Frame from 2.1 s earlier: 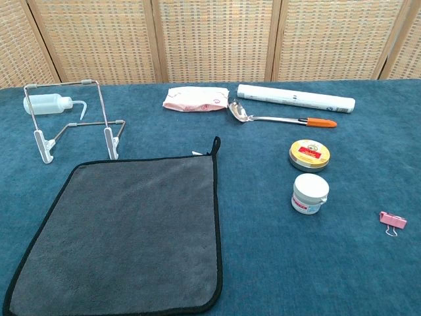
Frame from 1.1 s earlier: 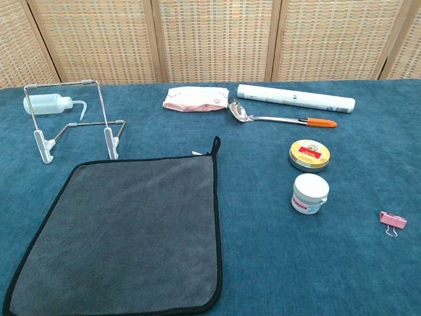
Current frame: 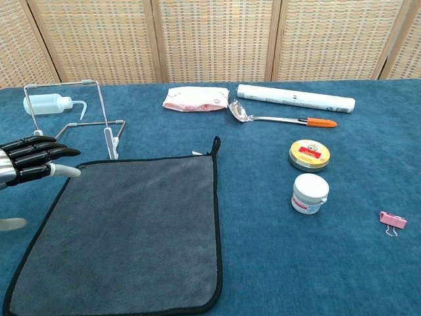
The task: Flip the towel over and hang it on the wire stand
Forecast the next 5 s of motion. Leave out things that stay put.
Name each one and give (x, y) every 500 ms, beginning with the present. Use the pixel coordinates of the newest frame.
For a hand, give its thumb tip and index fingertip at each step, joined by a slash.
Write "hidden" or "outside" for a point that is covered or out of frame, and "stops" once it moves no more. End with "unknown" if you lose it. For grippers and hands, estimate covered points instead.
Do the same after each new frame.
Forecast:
gray and blue towel: (127, 236) (127, 236) (127, 236) (127, 236) (126, 236) (126, 236) (128, 236) (143, 236) (166, 234) (173, 234) (175, 233)
five-fingered robot hand: (26, 223)/(80, 174) (33, 225)/(84, 182) (41, 224)/(90, 188) (44, 224)/(84, 200) (48, 216)/(74, 207) (51, 212)/(59, 214) (64, 202)/(74, 204) (113, 186)/(121, 189) (169, 183)/(176, 185) (198, 193)/(218, 183) (208, 198)/(253, 162)

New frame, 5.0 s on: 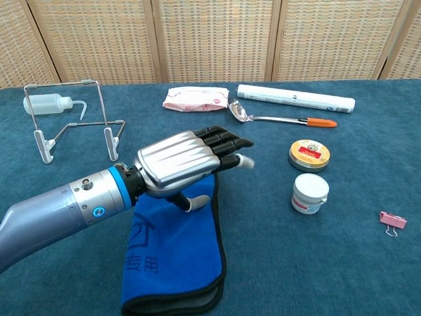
five-fingered robot hand: (209, 198)/(253, 165) (196, 179)/(247, 118) (160, 147)/(199, 88) (137, 151)/(160, 113) (149, 161)/(166, 134) (155, 165)/(169, 143) (155, 171)/(168, 151) (157, 172)/(167, 154) (157, 173)/(163, 157) (157, 176)/(151, 164) (156, 169)/(150, 158)

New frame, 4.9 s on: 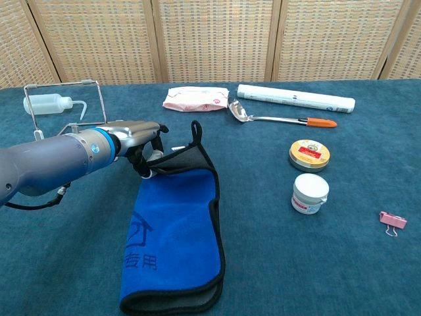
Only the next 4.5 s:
gray and blue towel: (174, 230) (177, 207) (168, 137) (136, 89) (96, 55) (53, 51) (41, 67) (49, 93) (54, 107) (60, 117)
five-fingered robot hand: (157, 172)/(150, 162) (155, 143)/(149, 132) (139, 70)/(134, 58) outside outside outside outside outside outside outside

